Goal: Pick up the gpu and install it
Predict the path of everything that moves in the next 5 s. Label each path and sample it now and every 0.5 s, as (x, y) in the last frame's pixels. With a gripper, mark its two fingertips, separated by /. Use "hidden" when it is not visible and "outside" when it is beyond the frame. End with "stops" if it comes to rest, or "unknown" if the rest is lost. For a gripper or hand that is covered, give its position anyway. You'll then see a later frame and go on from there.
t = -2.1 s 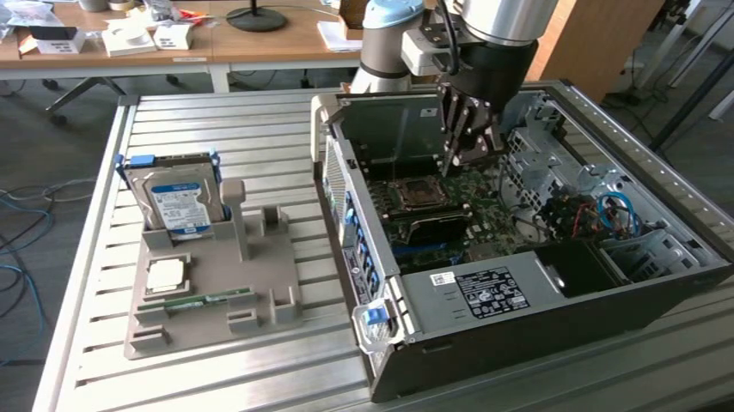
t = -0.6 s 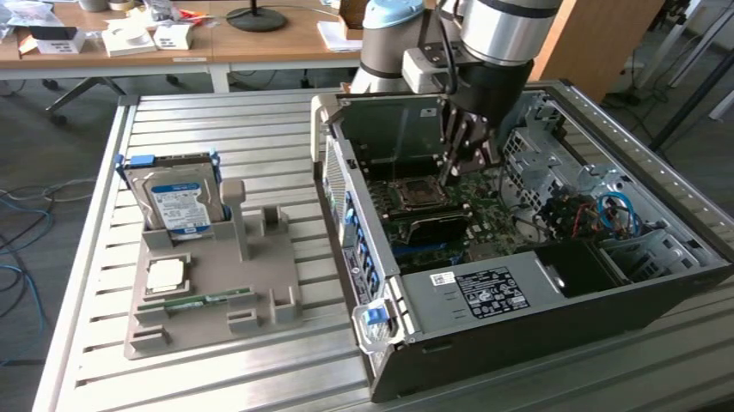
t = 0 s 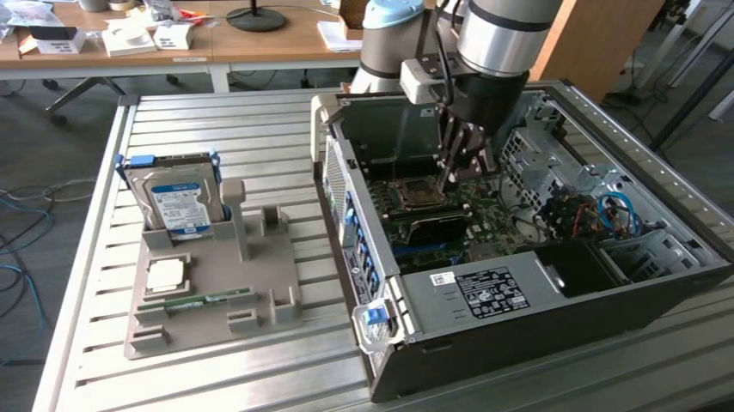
gripper: (448, 186)/(448, 187) (446, 191)/(446, 192) (444, 196)/(444, 196) (441, 198)/(441, 199) (439, 202)/(439, 203) (437, 204)/(437, 204) (435, 206)/(435, 206) (433, 208)/(433, 208) stops

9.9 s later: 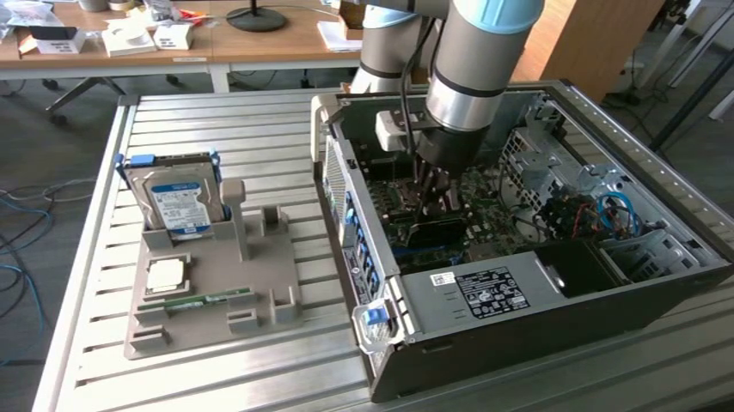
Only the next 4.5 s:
gripper: (423, 218)/(423, 219) (423, 218)/(423, 219) (423, 217)/(423, 218) (425, 212)/(425, 212) (427, 204)/(428, 204) (430, 194)/(431, 195) (434, 183)/(434, 184) (436, 174)/(437, 175) (437, 173)/(437, 173) (443, 172)/(443, 172)

